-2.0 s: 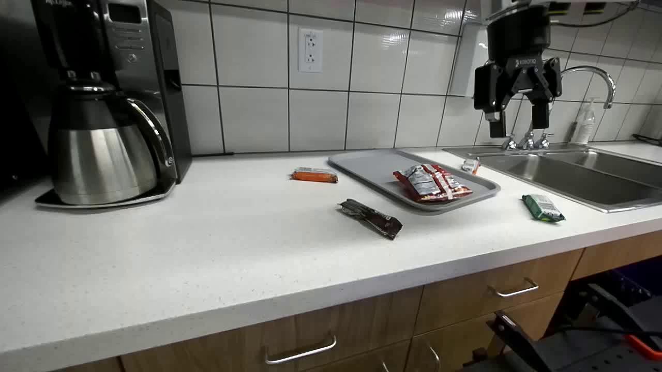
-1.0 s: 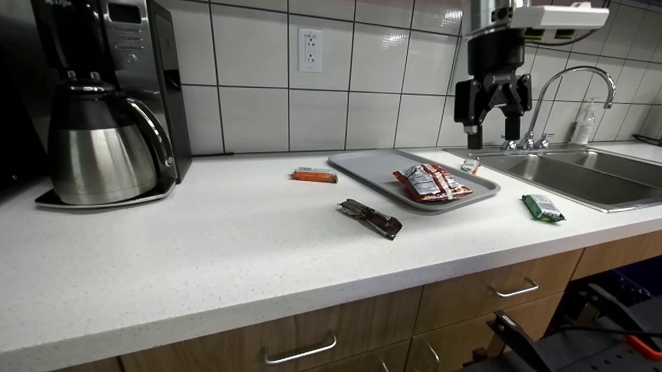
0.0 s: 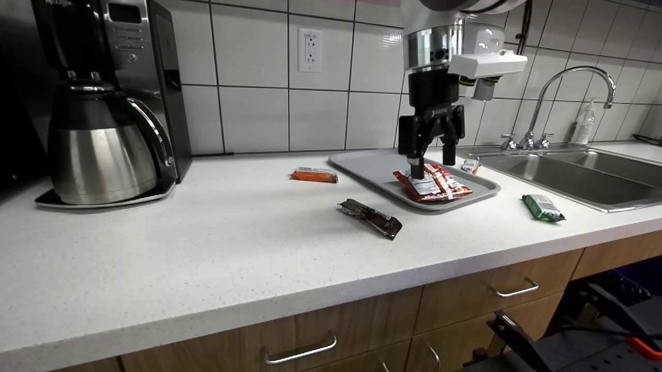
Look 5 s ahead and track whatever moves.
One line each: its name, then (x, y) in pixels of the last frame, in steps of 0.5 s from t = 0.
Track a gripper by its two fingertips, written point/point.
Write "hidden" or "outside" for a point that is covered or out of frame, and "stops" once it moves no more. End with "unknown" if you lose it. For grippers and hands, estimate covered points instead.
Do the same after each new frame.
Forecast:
dark brown snack bar: (371, 218) (371, 218) (371, 218) (371, 218) (371, 218) (372, 218) (372, 217) (374, 206) (380, 179) (391, 156) (394, 151)
gripper: (446, 165)/(420, 178) (419, 174)/(394, 188) (396, 189)/(370, 204) (381, 205)/(357, 223) (376, 209)/(353, 228) (372, 207)/(351, 223) (367, 216)/(359, 222) (368, 210)/(363, 212) (375, 178)/(370, 180) (388, 157)/(383, 158) (394, 154)/(389, 155)

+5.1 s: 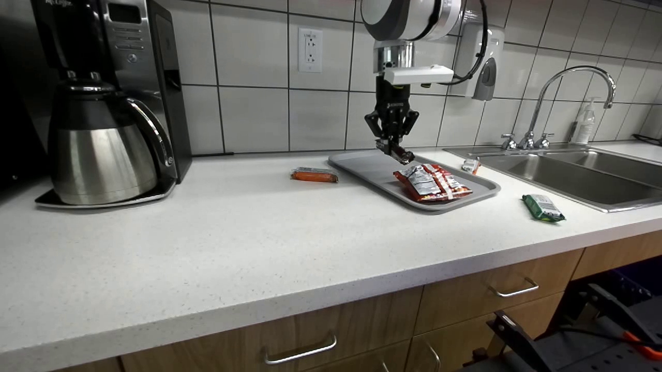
dark brown snack bar: (394, 151) (389, 159) (384, 166) (380, 174) stops
gripper: (394, 153)/(388, 154) (390, 159)/(385, 160) (386, 168)/(380, 169) (392, 167)/(371, 170) (395, 153)/(364, 157) (393, 144)/(362, 147) (393, 144)/(362, 148) (392, 146)/(362, 149) (381, 144)/(351, 149) (367, 146)/(341, 151) (347, 147)/(325, 153)

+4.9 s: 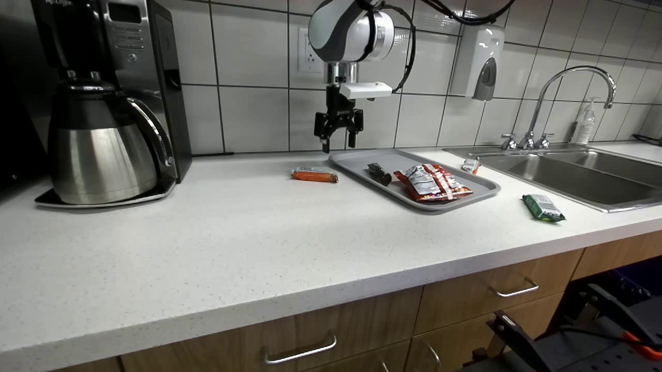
orange snack bar: (314, 175) (314, 175) (314, 175) (314, 175) (314, 175) (316, 172) (317, 170) (321, 166) (334, 155) (344, 149) (350, 152)
gripper: (350, 147)/(327, 153) (336, 147)/(316, 153) (325, 152)/(309, 159) (321, 161)/(308, 169) (322, 167)/(312, 176) (321, 170)/(313, 178) (320, 173)/(315, 178) (324, 165)/(318, 170) (339, 152)/(331, 155) (350, 148)/(341, 151) (355, 153)/(343, 155)

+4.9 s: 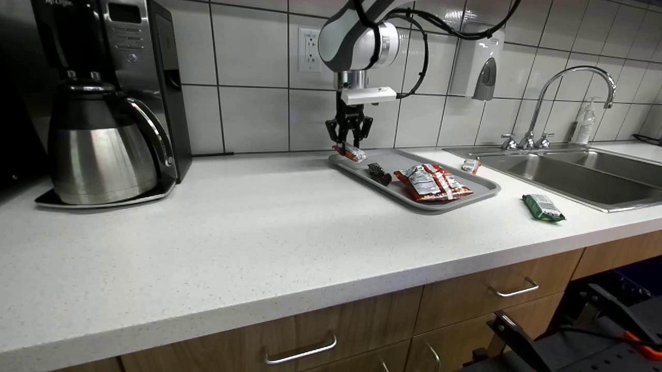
gripper: (355, 153)/(343, 155) (360, 154)/(347, 156) (369, 152)/(343, 156) (370, 149)/(342, 152) (375, 144)/(346, 147) (389, 143)/(359, 146) (417, 140)/(387, 143) (437, 140)/(407, 141) (453, 138)/(422, 138) (463, 138)/(432, 138) (464, 139)/(433, 139)

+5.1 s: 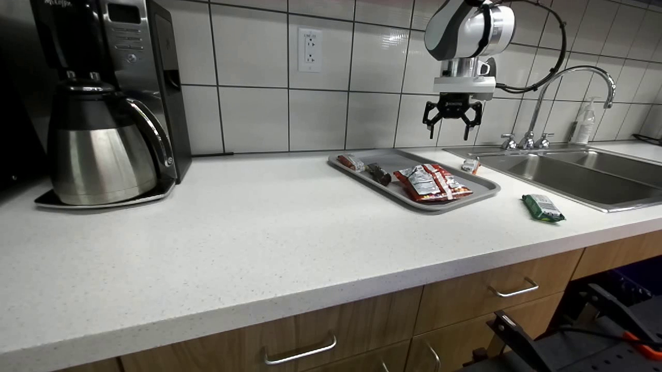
white snack bar: (471, 164) (471, 164) (471, 164) (471, 164) (471, 164) (471, 164) (470, 164) (468, 163) (465, 157) (455, 151) (438, 146)
gripper: (464, 139)/(433, 139) (473, 138)/(441, 138) (487, 140)/(455, 139) (483, 154)/(452, 153) (480, 160)/(450, 158) (482, 165)/(452, 162) (477, 167)/(456, 165) (474, 167)/(460, 166) (474, 159)/(460, 158) (463, 151)/(449, 150) (445, 145)/(432, 144)

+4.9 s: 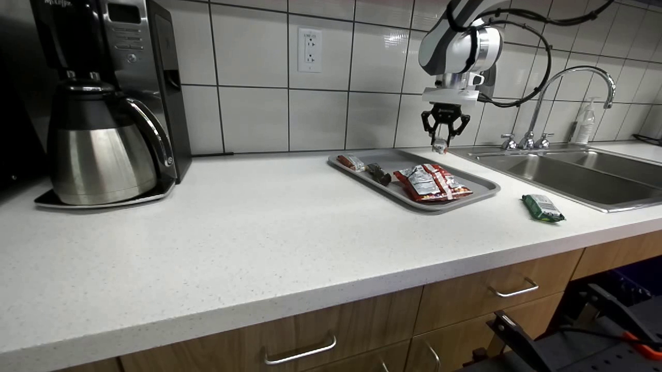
white snack bar: (440, 146) (426, 148) (416, 152) (407, 157) stops
gripper: (447, 146)/(434, 144) (433, 147)/(420, 146) (421, 149)/(408, 148) (411, 154)/(399, 153) (415, 155)/(392, 154) (428, 144)/(400, 143) (448, 136)/(419, 135) (468, 139)/(436, 138) (487, 140)/(451, 138) (503, 139)/(464, 139) (503, 141)/(464, 140)

